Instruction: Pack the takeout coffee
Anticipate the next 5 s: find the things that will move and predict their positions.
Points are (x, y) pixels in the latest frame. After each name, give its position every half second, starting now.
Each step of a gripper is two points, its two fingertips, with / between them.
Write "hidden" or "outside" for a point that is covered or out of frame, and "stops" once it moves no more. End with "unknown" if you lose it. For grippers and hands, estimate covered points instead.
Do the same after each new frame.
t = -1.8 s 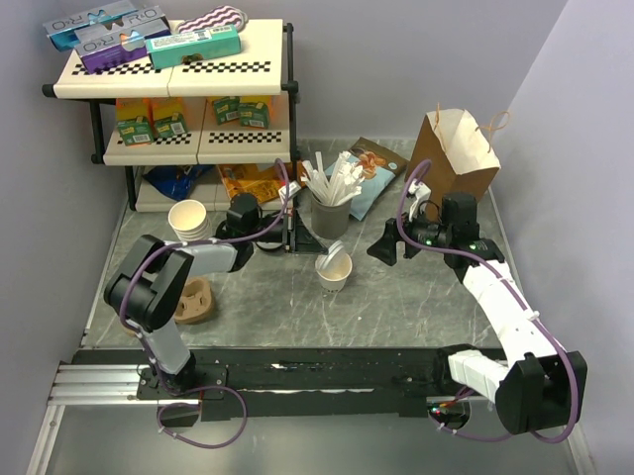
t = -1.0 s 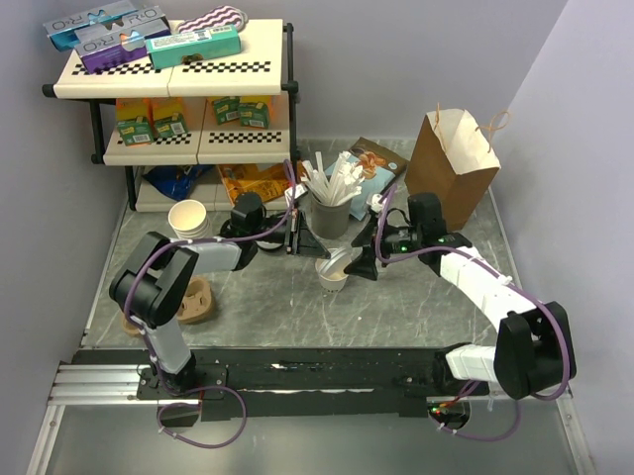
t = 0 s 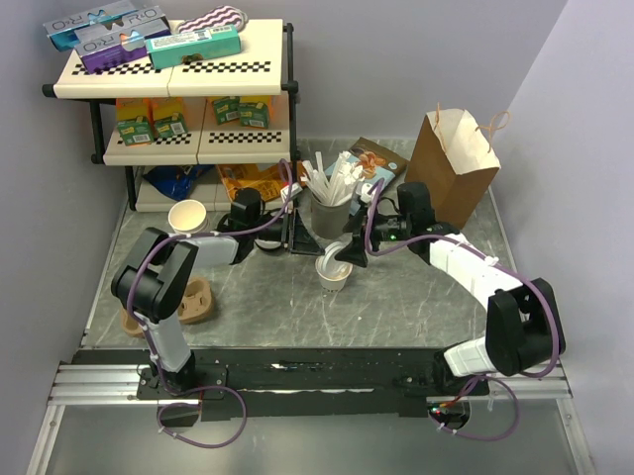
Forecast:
robot's right gripper: (334, 256)/(342, 230) (333, 254)/(341, 229) (330, 252)/(339, 229) (327, 242)/(337, 221) (327, 244)/(338, 224) (337, 239)/(353, 221) (337, 254)/(353, 241) (337, 267)/(351, 255) (341, 263)/(352, 259) (341, 262)/(351, 262) (348, 250)/(360, 252)

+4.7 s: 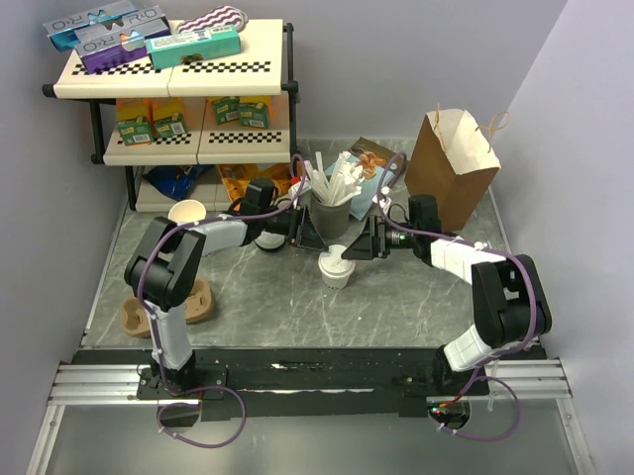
robot's left gripper: (323, 250)/(328, 250) (319, 252)/(324, 252) (319, 255)/(323, 254) (320, 253)/(324, 253) (320, 252)/(324, 252) (319, 251)/(324, 251) (321, 249)/(325, 248) (321, 249)/(327, 248) (313, 244)/(321, 246) (304, 244)/(314, 252) (316, 247)/(328, 255)
robot's right gripper: (342, 254)/(351, 253) (349, 251)/(361, 253) (348, 253)/(358, 257) (349, 253)/(359, 256) (353, 263)/(362, 264) (352, 259)/(361, 264) (352, 258)/(362, 266) (354, 256)/(366, 261) (357, 246)/(371, 245) (359, 244)/(374, 243) (353, 239)/(367, 242)

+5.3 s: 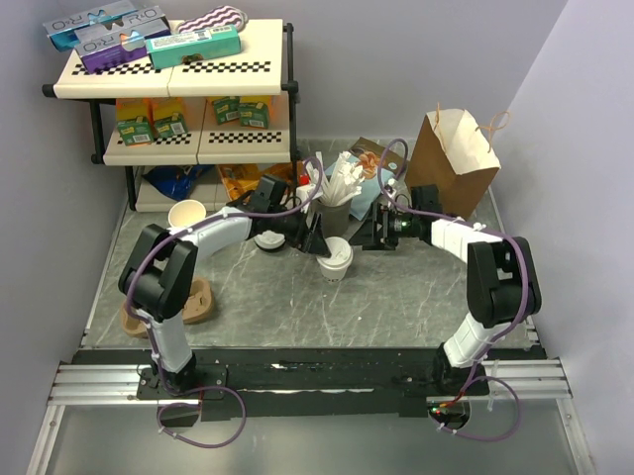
robot's left gripper: (318, 249)/(330, 255) (320, 249)/(331, 253) (318, 254)/(326, 252) (317, 245)/(325, 246) (309, 240)/(320, 256) (325, 232)/(333, 260) (332, 240)/(339, 268) (330, 239)/(338, 266) (326, 229)/(336, 255) (309, 243)/(325, 253) (304, 242)/(318, 241)
robot's right gripper: (349, 242)/(362, 246) (349, 242)/(362, 248) (347, 244)/(361, 249) (348, 241)/(363, 244) (352, 235)/(369, 233) (370, 236)/(388, 231) (376, 241)/(394, 238) (379, 241)/(397, 238) (367, 247)/(384, 243) (348, 250)/(362, 248) (338, 247)/(352, 246)

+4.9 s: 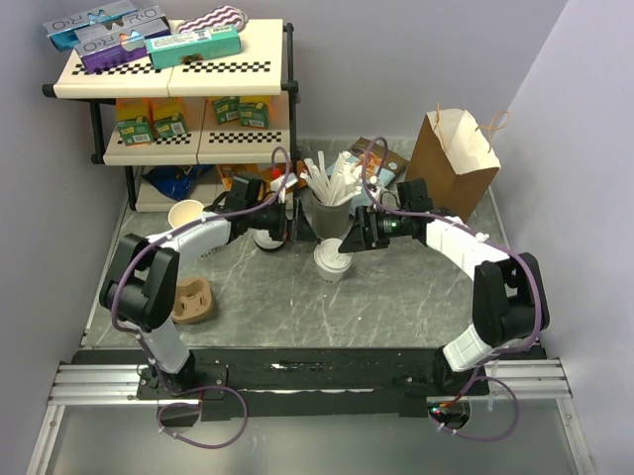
white paper cup: (332, 261) (332, 261) (332, 261) (332, 261) (335, 263) (333, 267) stops
white plastic lid: (332, 253) (332, 253) (332, 253) (332, 253) (335, 255) (333, 260) stops
robot's left gripper: (305, 241)/(320, 242) (308, 251)/(319, 246) (311, 253)/(320, 247) (316, 260)/(324, 255) (316, 265)/(324, 260) (313, 265)/(322, 262) (309, 267)/(322, 262) (309, 266)/(321, 262) (311, 266)/(323, 261) (311, 268)/(322, 262) (311, 257)/(324, 257)
robot's right gripper: (339, 249)/(353, 248) (332, 252)/(348, 250) (331, 253)/(348, 251) (329, 250)/(346, 250) (330, 254)/(346, 254) (329, 260)/(342, 261) (330, 266)/(343, 268) (335, 269)/(345, 272) (340, 267)/(345, 273) (340, 268)/(344, 276) (338, 260)/(348, 265)

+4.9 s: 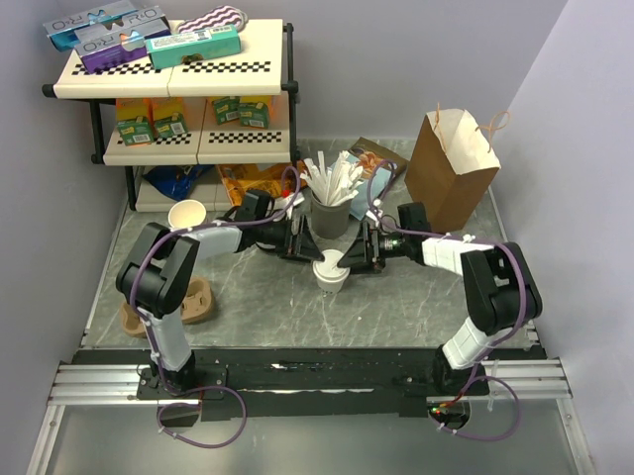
white paper cup: (331, 272) (330, 271) (329, 270) (316, 260) (301, 249) (293, 242) stops
white plastic lid: (331, 264) (330, 264) (329, 263) (316, 253) (301, 241) (292, 234) stops
robot's left gripper: (310, 261)/(323, 259) (306, 245)/(319, 250) (266, 205)/(282, 216) (246, 200)/(264, 211) (238, 205)/(257, 216) (206, 229)/(227, 255) (173, 270)/(187, 301) (162, 281)/(173, 304) (160, 292)/(168, 312) (165, 295)/(170, 309) (165, 294)/(168, 303)
robot's right gripper: (337, 264)/(347, 270) (345, 268)/(359, 260) (341, 288)/(351, 268) (324, 282)/(333, 264) (302, 264)/(314, 247) (309, 274)/(324, 254) (328, 285)/(340, 260) (331, 277)/(342, 251) (328, 273)/(339, 249) stops

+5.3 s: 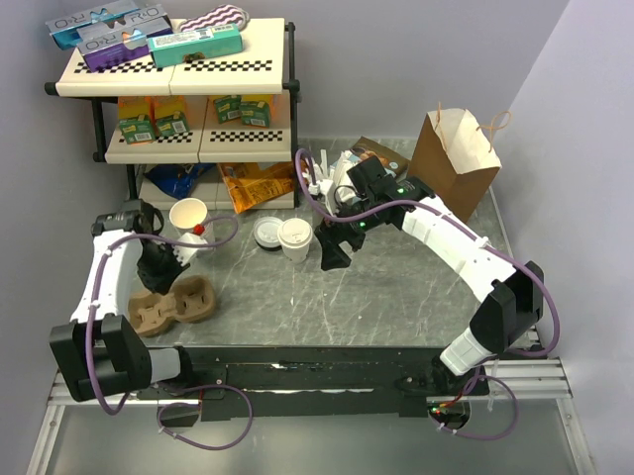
brown cardboard cup carrier: (171, 304) (171, 304) (171, 304) (171, 304) (171, 302) (170, 297) (159, 271) (187, 275) (218, 282) (238, 286) (237, 287)
robot's left gripper: (167, 292)/(167, 293) (162, 293)/(171, 312) (163, 291)/(169, 305) (165, 292)/(170, 307) (167, 298)/(171, 310) (163, 292)/(167, 302) (154, 260)/(161, 269) (230, 262)/(233, 272) (240, 271)/(243, 282) (239, 280)/(241, 290) (238, 281)/(240, 291)
robot's right gripper: (322, 268)/(333, 244) (322, 262)/(333, 236) (336, 274)/(346, 248) (336, 273)/(346, 247) (335, 273)/(345, 248) (332, 272)/(341, 247) (331, 230)/(346, 206) (437, 119)/(473, 110) (485, 139)/(520, 136) (487, 144)/(518, 139) (482, 152)/(504, 147)

